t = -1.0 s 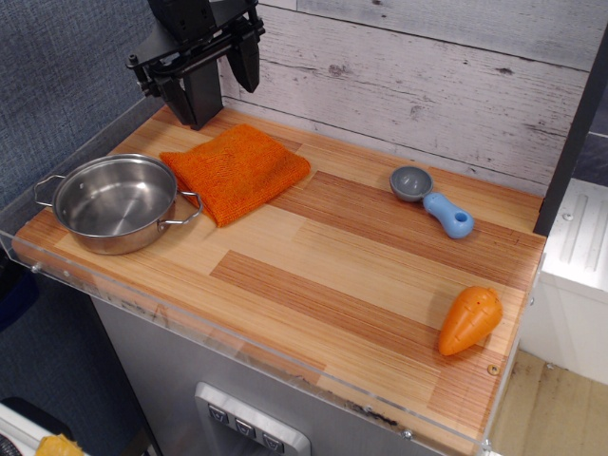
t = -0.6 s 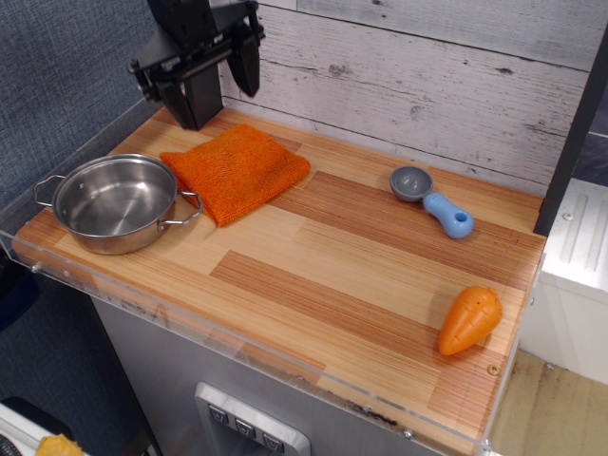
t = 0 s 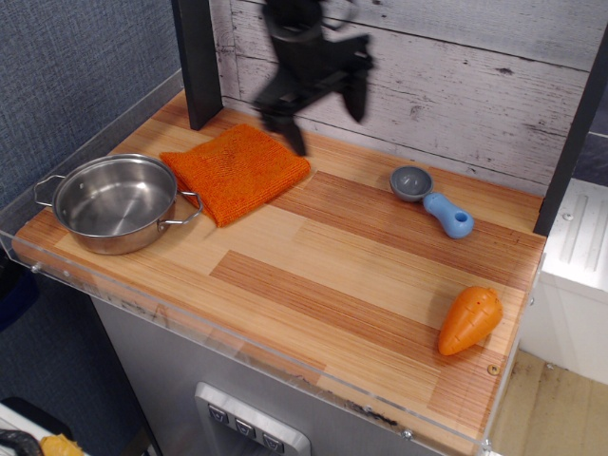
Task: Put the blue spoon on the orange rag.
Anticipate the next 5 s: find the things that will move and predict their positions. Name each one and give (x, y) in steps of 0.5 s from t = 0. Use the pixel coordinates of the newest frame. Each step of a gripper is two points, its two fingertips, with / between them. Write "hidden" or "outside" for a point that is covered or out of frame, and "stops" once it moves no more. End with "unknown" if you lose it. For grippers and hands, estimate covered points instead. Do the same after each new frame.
blue spoon with gray scoop: (432, 201) (436, 200) (454, 196) (456, 194) (453, 202) (418, 133) (332, 82) (256, 95) (223, 123) (221, 144) (225, 153)
black robot gripper: (301, 155)/(359, 121) (392, 204)/(452, 177) (447, 228)/(508, 208) (456, 229)/(490, 218) (451, 237)/(485, 227) (415, 166)/(449, 154) (332, 117)/(364, 103) (257, 129)/(287, 114) (225, 157)/(254, 142) (223, 180)/(256, 163) (225, 191)/(268, 171)

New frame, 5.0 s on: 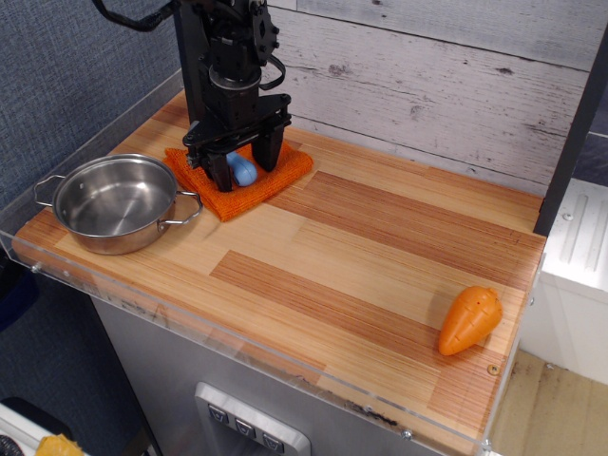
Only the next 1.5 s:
black robot gripper: (225, 191)/(268, 171) (220, 147)/(275, 123) (218, 116)/(280, 90) (219, 107)/(281, 82)

